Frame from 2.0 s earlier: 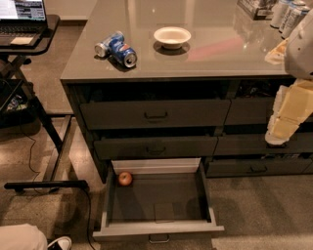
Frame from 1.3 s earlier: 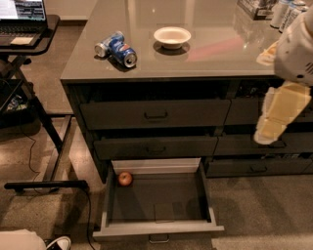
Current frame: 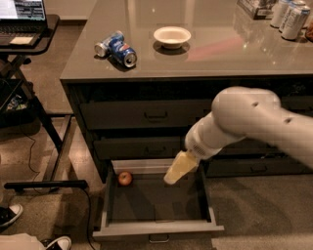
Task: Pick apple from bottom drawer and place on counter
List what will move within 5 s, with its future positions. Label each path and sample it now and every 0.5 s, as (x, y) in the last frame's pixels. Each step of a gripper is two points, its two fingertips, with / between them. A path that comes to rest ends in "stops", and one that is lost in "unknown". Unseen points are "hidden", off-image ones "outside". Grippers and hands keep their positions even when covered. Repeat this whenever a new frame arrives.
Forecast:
robot gripper: (168, 182)/(188, 144) (165, 184)/(186, 148) (161, 186)/(185, 151) (159, 192)/(185, 157) (159, 198)/(186, 162) (154, 201)/(179, 167) (140, 208)/(162, 175) (139, 209)/(161, 175) (137, 210)/(157, 176) (135, 210)/(153, 177) (134, 209)/(150, 175)

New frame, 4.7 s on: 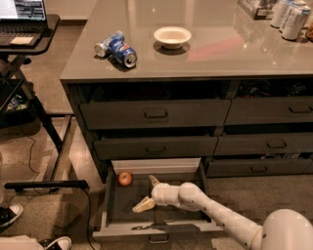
robot gripper: (134, 210)/(151, 176) (133, 209)/(149, 174) (130, 206)/(149, 174) (126, 202)/(149, 175) (124, 195)/(146, 174) (123, 193)/(144, 174) (121, 191)/(140, 173) (119, 189)/(136, 172) (118, 186)/(134, 171) (117, 184)/(130, 172) (118, 185)/(130, 172)

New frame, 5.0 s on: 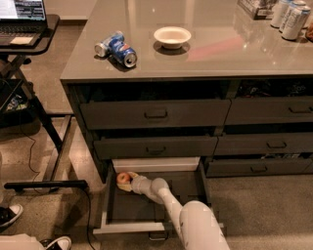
red apple: (124, 179) (125, 181) (137, 178) (150, 176) (152, 181) (149, 187) (151, 180) (151, 170) (151, 164) (150, 152) (147, 127)
robot gripper: (118, 185)/(130, 172) (119, 188)/(130, 174) (132, 185)/(143, 171) (145, 183)/(156, 169) (147, 188)/(156, 174) (145, 197)/(154, 179) (146, 191)/(154, 172) (148, 183)/(154, 161) (147, 176)/(154, 155) (146, 164)/(153, 142) (143, 141)/(151, 116)

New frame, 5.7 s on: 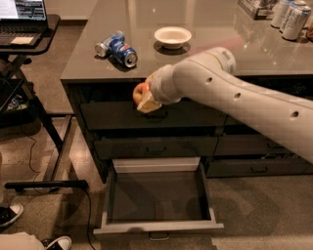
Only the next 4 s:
red apple: (144, 94) (151, 73) (154, 57) (153, 50) (156, 41) (162, 48) (169, 53) (175, 56) (177, 57)
robot gripper: (139, 109)/(148, 81) (146, 89)/(154, 59) (149, 72)/(158, 44) (147, 63)/(158, 38) (150, 55)/(161, 30) (155, 60)/(166, 38) (161, 61)/(172, 43) (165, 61)/(176, 46) (167, 60)/(177, 47)

